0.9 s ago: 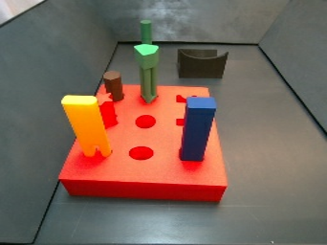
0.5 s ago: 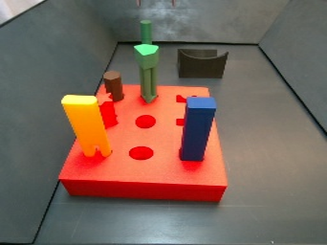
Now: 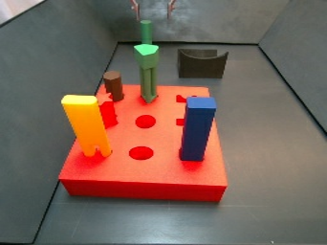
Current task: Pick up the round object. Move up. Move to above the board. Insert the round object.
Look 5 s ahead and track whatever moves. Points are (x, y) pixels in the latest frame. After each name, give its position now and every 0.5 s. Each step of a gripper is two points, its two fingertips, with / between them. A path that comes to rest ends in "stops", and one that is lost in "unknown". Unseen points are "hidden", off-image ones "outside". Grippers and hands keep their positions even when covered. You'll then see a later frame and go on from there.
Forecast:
green cylinder peg: (147, 42) (147, 42) (152, 41) (152, 38) (152, 36) (151, 19) (152, 3) (152, 0) hidden hidden hidden
gripper: (169, 18)/(142, 19) (166, 33)/(139, 33) (159, 33)/(147, 34) (157, 33)/(145, 34) (159, 30)/(147, 30) (159, 14)/(146, 14) outside outside outside outside outside

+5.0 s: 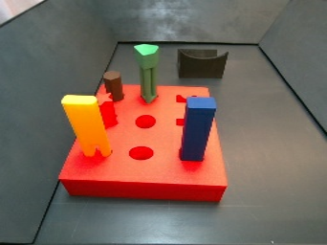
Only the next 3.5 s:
green cylinder peg: hidden hidden hidden (165, 6) (170, 37) (147, 76) (143, 93) (146, 107)
gripper: outside outside outside outside (189, 29)/(160, 27) (158, 76)/(133, 74) (157, 86)/(134, 84) (161, 100)/(139, 98)

